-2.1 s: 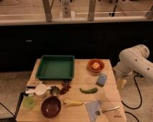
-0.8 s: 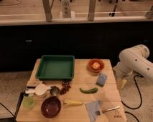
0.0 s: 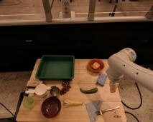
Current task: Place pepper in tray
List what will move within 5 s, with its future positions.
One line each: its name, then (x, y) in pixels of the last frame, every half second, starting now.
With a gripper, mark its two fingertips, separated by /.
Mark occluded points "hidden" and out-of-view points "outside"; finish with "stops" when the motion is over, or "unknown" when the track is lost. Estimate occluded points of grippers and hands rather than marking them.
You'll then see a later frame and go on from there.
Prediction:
green chili pepper: (89, 91) (89, 91) (89, 91) (89, 91) (89, 91) (89, 91) (89, 91) (89, 91) (88, 89) (86, 87) (83, 83)
robot's right gripper: (113, 91)/(108, 74) (106, 91)/(100, 74) (100, 91)/(94, 75) (96, 92)/(90, 76) (93, 93)/(87, 78) (92, 96)/(86, 81) (91, 97)/(86, 82) (91, 98)/(86, 84) (90, 94)/(89, 89) (87, 87)/(87, 86) (84, 86)/(82, 81)

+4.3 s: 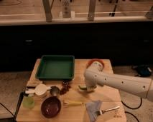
green chili pepper: (88, 88) (84, 84) (81, 81) (77, 77) (74, 76) (70, 74) (67, 73) (65, 72) (64, 72) (63, 71) (62, 70)
robot's right gripper: (89, 90)/(88, 89) (84, 85)/(84, 83) (82, 86)/(80, 79) (78, 82)/(76, 77) (75, 79)/(74, 75) (72, 76)/(72, 74) (68, 75)/(68, 74) (66, 75)/(65, 74) (64, 74)/(63, 73) (63, 73)/(63, 72) (63, 71)/(62, 71)

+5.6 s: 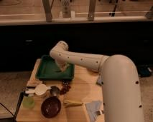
robot's right gripper: (62, 70)/(61, 69) (63, 71)/(60, 67) (63, 70)/(60, 67) (63, 70)/(61, 67) (63, 69)/(62, 67) (63, 68)/(62, 67) stops

